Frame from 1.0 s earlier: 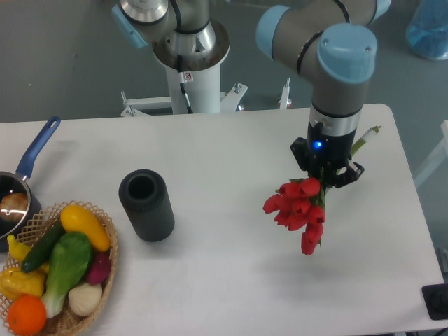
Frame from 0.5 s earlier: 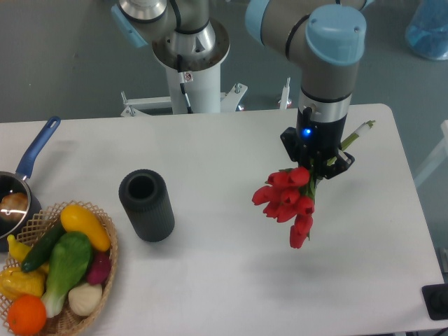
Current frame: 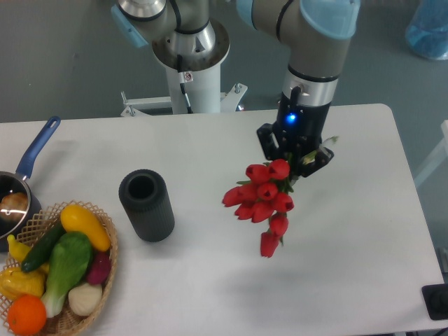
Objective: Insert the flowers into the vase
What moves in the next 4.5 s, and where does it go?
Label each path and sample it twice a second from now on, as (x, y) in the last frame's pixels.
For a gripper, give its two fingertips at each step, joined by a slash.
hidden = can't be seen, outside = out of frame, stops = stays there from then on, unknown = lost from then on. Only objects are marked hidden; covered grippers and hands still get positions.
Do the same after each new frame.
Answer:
red tulip bouquet: (266, 197) (206, 200) (171, 169) (135, 138) (137, 144) (139, 149) (139, 159) (136, 168) (136, 186) (134, 186)
gripper: (283, 183)/(281, 182) (216, 196)/(214, 195) (160, 172)/(158, 170) (135, 146)/(133, 142) (140, 154)/(137, 150) (143, 158)/(139, 153) (142, 167)/(137, 159) (144, 175)/(136, 165) (152, 190)/(136, 170) (162, 197)/(139, 168)

